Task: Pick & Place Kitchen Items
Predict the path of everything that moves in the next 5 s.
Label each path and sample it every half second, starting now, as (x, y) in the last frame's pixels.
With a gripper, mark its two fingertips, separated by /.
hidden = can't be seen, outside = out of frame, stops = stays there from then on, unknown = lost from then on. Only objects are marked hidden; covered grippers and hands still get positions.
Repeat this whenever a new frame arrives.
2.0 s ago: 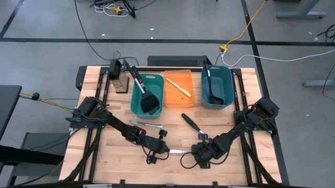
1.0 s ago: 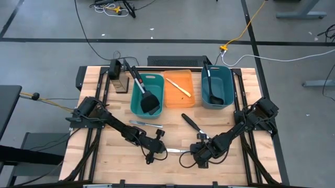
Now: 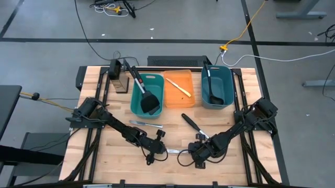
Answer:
silver table knife: (179, 151) (179, 151) (179, 151) (179, 151) (183, 145) (194, 127) (205, 110) (213, 99) (209, 90) (194, 77) (179, 77)
robot's left gripper: (163, 149)/(163, 149) (163, 149)/(163, 149) (163, 149)/(163, 149) (159, 150)/(158, 150) (152, 144)/(152, 144) (142, 130)/(142, 130) (137, 116)/(137, 117) stops
robot's right gripper: (194, 155)/(194, 150) (197, 154)/(197, 152) (197, 154)/(197, 151) (195, 155)/(195, 152) (194, 153)/(194, 150) (193, 145)/(192, 141) (211, 113)/(211, 110) (215, 112)/(215, 109) (217, 102)/(218, 99) (201, 89)/(203, 87) (190, 86)/(192, 85)

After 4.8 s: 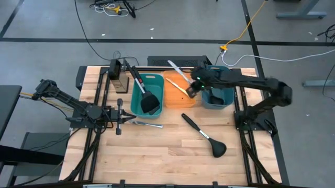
silver table knife: (180, 73) (177, 83) (177, 85) (177, 88) stops
black ladle: (206, 137) (206, 137) (206, 137) (206, 137) (206, 137) (206, 137) (206, 137) (206, 137) (205, 136) (208, 130) (214, 120)
robot's right gripper: (192, 86)/(193, 84) (186, 93)/(187, 91) (184, 95)/(186, 93) (184, 96)/(186, 94) (179, 90)/(183, 87) (188, 94)/(191, 89) (194, 128)/(198, 123) (196, 134)/(200, 128) (197, 132)/(198, 130) (189, 128)/(190, 126) (206, 114)/(206, 111)

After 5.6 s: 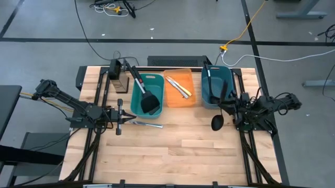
black ladle: (221, 108) (227, 91) (222, 75) (216, 74) (216, 80) stops
robot's right gripper: (218, 104)/(217, 102) (224, 89)/(224, 86) (219, 68)/(221, 67) (212, 69)/(214, 68) (211, 73)/(213, 72) (209, 74)/(214, 72) (203, 68)/(206, 63) (219, 90)/(219, 89) (215, 99)/(215, 99) (198, 107)/(198, 107) (171, 120)/(171, 119)

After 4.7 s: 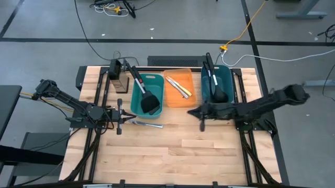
silver table knife: (146, 124) (146, 124) (146, 124) (146, 124) (146, 124) (147, 124) (149, 128) (151, 133) (153, 140) (158, 143) (158, 143)
robot's left gripper: (137, 116)/(137, 117) (137, 116)/(137, 117) (137, 116)/(137, 117) (137, 116)/(137, 117) (137, 116)/(137, 117) (137, 116)/(137, 117) (137, 116)/(137, 117) (136, 118)/(136, 119) (137, 122)/(137, 122) (141, 131)/(141, 132) (144, 140)/(144, 140)
robot's right gripper: (188, 112)/(188, 112) (162, 125)/(163, 121) (158, 129)/(160, 122) (158, 129)/(160, 122) (158, 128)/(160, 122) (159, 129)/(160, 126) (164, 135)/(164, 132) (168, 141)/(168, 138) (172, 144)/(171, 141) (175, 144)/(175, 141) (174, 144)/(174, 140)

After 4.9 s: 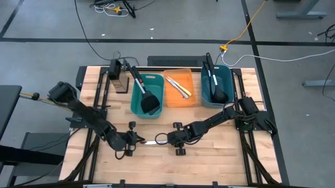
silver table knife: (158, 143) (158, 143) (158, 143) (158, 143) (157, 143) (158, 143) (161, 141) (165, 138) (165, 133) (176, 123) (194, 109)
robot's left gripper: (145, 139)/(145, 139) (144, 143)/(144, 143) (143, 141)/(143, 141) (141, 141)/(141, 141) (143, 142)/(143, 142) (143, 142)/(143, 142) (143, 142)/(143, 143) (136, 138)/(136, 138) (133, 134)/(133, 134) (132, 123)/(132, 124) (132, 124)/(132, 125)
robot's right gripper: (175, 144)/(174, 141) (174, 143)/(174, 140) (174, 143)/(174, 140) (173, 143)/(173, 139) (174, 143)/(174, 138) (175, 141)/(175, 139) (176, 141)/(176, 138) (179, 139)/(179, 136) (180, 136)/(180, 133) (191, 118)/(191, 115) (213, 107)/(213, 104)

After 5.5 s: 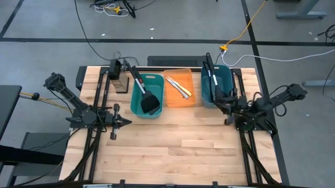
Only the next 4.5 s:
silver table knife: (213, 96) (190, 83) (173, 73) (174, 79) (175, 84) (176, 89) stops
robot's left gripper: (132, 122)/(132, 123) (132, 119)/(132, 120) (132, 120)/(132, 120) (132, 120)/(132, 120) (132, 120)/(132, 120) (132, 120)/(132, 120) (132, 118)/(132, 118) (131, 110)/(131, 110) (131, 115)/(131, 115) (131, 116)/(131, 116)
robot's right gripper: (214, 102)/(215, 99) (190, 85)/(192, 83) (179, 86)/(181, 85) (181, 92)/(183, 91) (182, 94)/(183, 93) (181, 95)/(183, 93) (181, 87)/(181, 86) (215, 97)/(215, 97) (212, 102)/(212, 102) (212, 100)/(212, 100)

